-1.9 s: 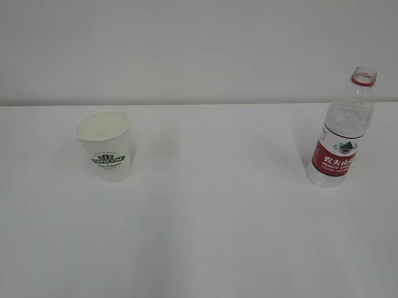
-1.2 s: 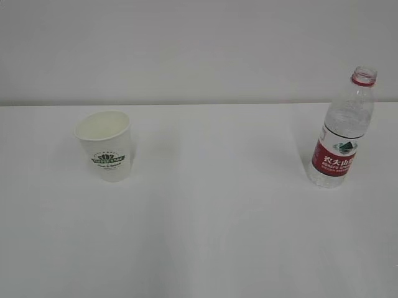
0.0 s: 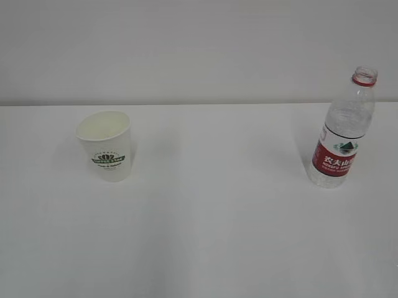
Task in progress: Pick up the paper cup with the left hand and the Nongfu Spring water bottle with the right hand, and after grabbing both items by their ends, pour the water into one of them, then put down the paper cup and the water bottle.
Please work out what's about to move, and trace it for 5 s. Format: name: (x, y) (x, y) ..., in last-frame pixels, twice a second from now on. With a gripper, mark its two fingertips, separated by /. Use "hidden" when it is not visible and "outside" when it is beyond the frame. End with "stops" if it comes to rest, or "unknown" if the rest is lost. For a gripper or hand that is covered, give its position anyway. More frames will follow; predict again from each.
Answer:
robot's right gripper: outside outside outside outside outside outside outside outside outside outside (393, 64)/outside

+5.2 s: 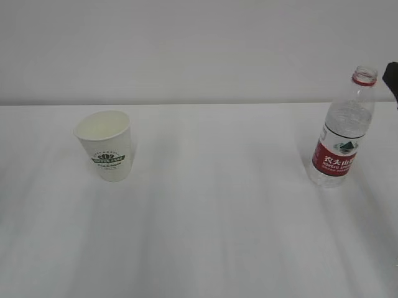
robot's left gripper: outside outside/(6, 133) (9, 196)/(35, 197) (15, 203)/(41, 205) (30, 187)/(59, 193) (40, 179)/(70, 186) (45, 185)/(74, 193) (50, 186)/(78, 195) stops
robot's right gripper: (389, 76)/outside (381, 127)/outside (366, 163)/outside (351, 197)/(386, 195) (346, 178)/(382, 175) (340, 166)/(380, 163) (324, 168)/(361, 164) (317, 156)/(352, 153) (314, 146)/(348, 143) (313, 143)/(347, 140) (315, 140)/(345, 138)

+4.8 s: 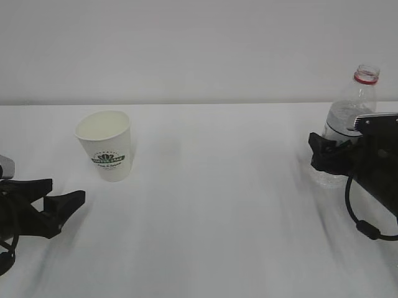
clear water bottle with red label: (345, 129) (346, 127) (346, 126) (345, 127) (348, 133) (353, 137) (357, 137) (358, 138) (364, 137) (370, 132) (370, 126)
robot's left gripper: (52, 187)/(80, 196) (52, 187)/(80, 196) (53, 187)/(80, 197) (56, 188)/(81, 198) (61, 190)/(85, 201) (64, 192)/(85, 202) (67, 193)/(87, 204) stops
robot's right gripper: (314, 140)/(346, 137) (317, 139)/(343, 137) (318, 139)/(342, 136) (318, 139)/(342, 136) (316, 145)/(340, 141) (324, 152)/(348, 147) (326, 151)/(351, 145) (326, 152)/(351, 147) (331, 151)/(356, 148) (337, 150)/(363, 148) (336, 143)/(362, 140)

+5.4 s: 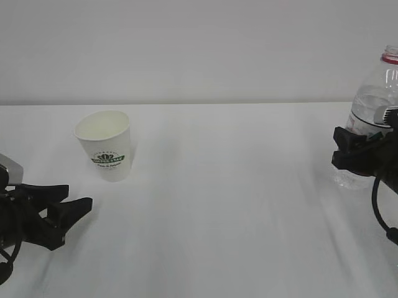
white paper cup: (106, 146) (106, 146) (106, 146) (106, 146) (106, 146) (109, 145) (115, 144) (120, 143) (124, 142) (128, 141) (135, 144)
robot's left gripper: (68, 193)/(87, 204) (67, 177)/(87, 187) (66, 177)/(90, 189) (75, 177)/(103, 191) (79, 163)/(107, 177) (86, 157)/(113, 173) (104, 155)/(130, 170) (112, 143)/(137, 159) (123, 136)/(147, 153) (126, 136)/(146, 150) (130, 138)/(148, 152)

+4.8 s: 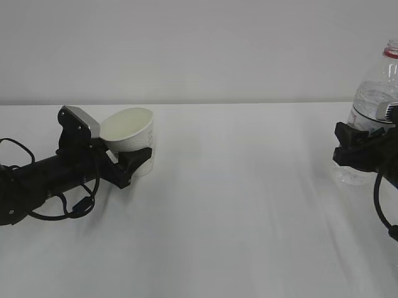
white paper cup: (130, 141) (144, 149) (178, 163) (206, 168) (240, 173) (261, 184) (264, 186) (264, 186) (265, 184) stops
clear water bottle with red label: (372, 116) (372, 116) (372, 116) (372, 116) (372, 116) (372, 118) (376, 121) (389, 123) (395, 132) stops
robot's left gripper: (128, 137)/(147, 151) (144, 144)/(160, 161) (178, 157)/(193, 178) (204, 166)/(221, 187) (243, 161)/(258, 186) (262, 177)/(277, 204) (262, 178)/(278, 205) (263, 178)/(278, 204) (266, 175)/(281, 202) stops
robot's right gripper: (340, 130)/(366, 127) (340, 130)/(366, 127) (340, 130)/(366, 127) (340, 130)/(366, 127) (340, 130)/(366, 127) (340, 130)/(366, 127) (340, 138)/(367, 134) (359, 134)/(388, 130) (372, 137)/outside (368, 140)/(397, 140) (374, 138)/outside

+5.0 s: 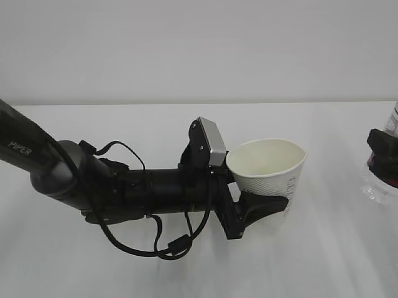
white paper cup: (266, 183) (265, 183) (267, 196) (272, 198) (277, 201) (280, 203) stops
clear water bottle with red label: (396, 133) (397, 136) (397, 135) (397, 131) (397, 126) (397, 123) (397, 120) (397, 117) (397, 114) (397, 117) (397, 119)
robot's left gripper: (267, 174)/(282, 200) (266, 174)/(282, 201) (268, 186)/(281, 215) (268, 186)/(281, 215) (275, 188)/(288, 217) (284, 194)/(297, 225) stops
robot's right gripper: (373, 138)/outside (378, 142)/outside (378, 144)/outside (384, 145)/outside (386, 142)/outside (389, 139)/outside (391, 131)/outside (391, 131)/outside (393, 125)/outside stops

